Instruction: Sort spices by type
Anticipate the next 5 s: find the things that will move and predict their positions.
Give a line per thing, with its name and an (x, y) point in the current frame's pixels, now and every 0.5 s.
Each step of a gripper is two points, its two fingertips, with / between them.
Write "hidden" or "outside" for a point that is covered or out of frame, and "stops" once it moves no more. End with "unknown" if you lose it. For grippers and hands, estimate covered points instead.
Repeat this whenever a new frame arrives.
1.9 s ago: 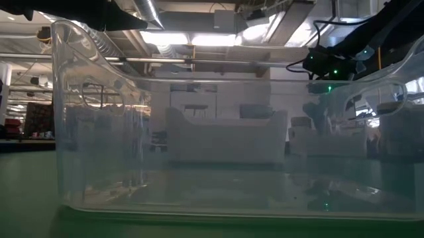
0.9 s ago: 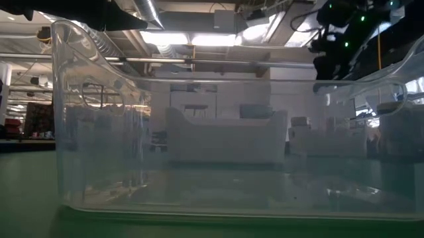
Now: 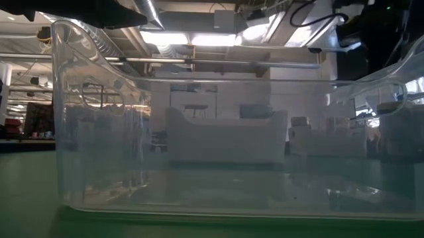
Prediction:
spice jar with yellow lid: hidden hidden hidden hidden (401, 142) (401, 142) (401, 142) (386, 126) (319, 93) (268, 85) (233, 96)
robot's right gripper: (373, 78)/(377, 87) (381, 78)/(385, 86) (395, 97)/(396, 101) (389, 104)/(390, 107) (373, 88)/(377, 94) (398, 102)/(399, 107) (402, 115)/(403, 119) (386, 110)/(387, 114) (305, 68)/(308, 77) (262, 68)/(266, 74) (229, 79)/(235, 82)

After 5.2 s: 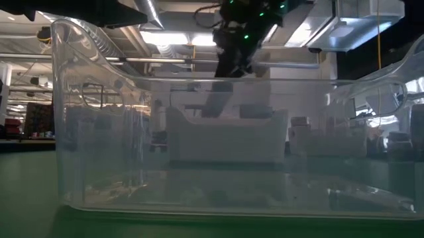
spice jar with yellow lid: (217, 100) (216, 135) (216, 136) (216, 136) (216, 136) (216, 136) (216, 136) (216, 136) (216, 136) (212, 127) (184, 100)
robot's left gripper: (148, 19)/(146, 18) (148, 20)/(147, 18) (148, 20)/(147, 18) (148, 18)/(147, 17) (154, 23)/(154, 20) (179, 60)/(184, 57) (206, 90)/(212, 87) (215, 102)/(224, 100) (218, 118)/(227, 118) (219, 117)/(226, 117) (191, 78)/(198, 79)
robot's right gripper: (215, 86)/(221, 89) (209, 114)/(215, 117) (206, 116)/(213, 119) (209, 100)/(216, 104) (235, 70)/(239, 76) (246, 69)/(252, 72) (239, 34)/(248, 33) (244, 51)/(251, 47) stops

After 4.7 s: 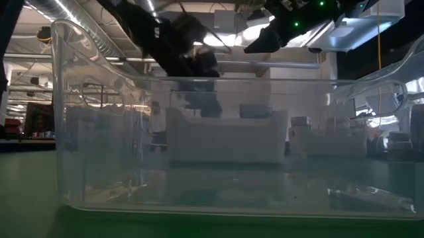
spice jar with yellow lid: (211, 123) (171, 89) (125, 79) (107, 92) (103, 109) (100, 127) (99, 131) stops
robot's left gripper: (214, 109)/(220, 110) (175, 67)/(183, 68) (130, 56)/(141, 60) (106, 79)/(119, 84) (102, 100)/(114, 104) (94, 110)/(108, 115) (95, 106)/(109, 113) (123, 83)/(134, 84) (142, 75)/(151, 72) (160, 54)/(168, 48) (167, 44)/(175, 38)

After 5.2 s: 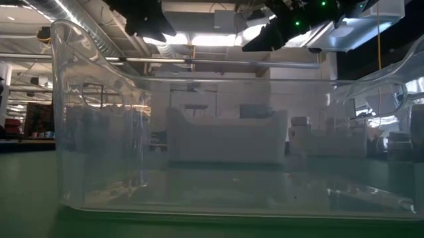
rectangular spice tin: hidden hidden hidden hidden hidden hidden hidden hidden hidden (33, 91) (133, 58)
robot's left gripper: (167, 40)/(175, 35) (138, 46)/(129, 37) (101, 59)/(90, 49) (55, 68)/(34, 57) outside outside outside outside outside (32, 77)/(18, 71) (126, 54)/(127, 44)
robot's right gripper: (242, 50)/(247, 47) (242, 50)/(247, 48) (242, 50)/(246, 47) (242, 50)/(246, 46) (242, 50)/(246, 46) (242, 50)/(246, 47) (242, 50)/(246, 46) (242, 50)/(246, 46) (242, 50)/(246, 46) (242, 49)/(246, 47) (239, 38)/(240, 41)

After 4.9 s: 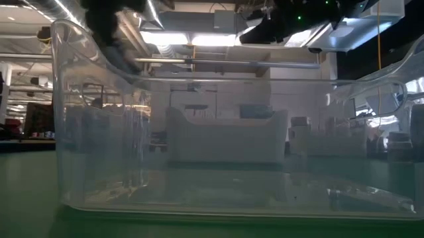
rectangular spice tin: (123, 59) (175, 50) (190, 46) (194, 44) (197, 38) (222, 62) (246, 85) (266, 107) (263, 126) stops
robot's left gripper: (108, 56)/(108, 47) (163, 46)/(167, 38) (178, 41)/(182, 34) (185, 36)/(189, 29) (195, 27)/(200, 19) (204, 37)/(210, 32) (242, 82)/(250, 80) (266, 104)/(274, 101) (261, 114)/(268, 112) (259, 109)/(268, 105) (225, 79)/(229, 72)
robot's right gripper: (239, 40)/(241, 42) (231, 40)/(231, 44) (217, 32)/(216, 34) (213, 38)/(212, 40) (213, 38)/(212, 40) (245, 36)/(246, 37) (271, 42)/(272, 42) (270, 48)/(271, 48) (269, 56)/(270, 56) (268, 57)/(269, 57) (272, 64)/(277, 68)

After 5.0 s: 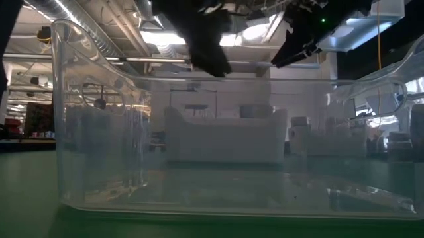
rectangular spice tin: (263, 128) (263, 128) (263, 128) (263, 128) (263, 128) (264, 128) (283, 124) (301, 119) (320, 114) (320, 123) (320, 131)
robot's left gripper: (225, 79)/(229, 72) (182, 82)/(183, 73) (171, 90)/(171, 80) stops
robot's right gripper: (272, 64)/(277, 68) (265, 87)/(268, 93) (262, 93)/(265, 101) (261, 103)/(264, 108) (262, 118)/(265, 119) (263, 116)/(266, 117) (283, 90)/(289, 87) (304, 94)/(314, 87) (313, 111)/(325, 106) (311, 118)/(325, 113) (309, 126)/(324, 120)

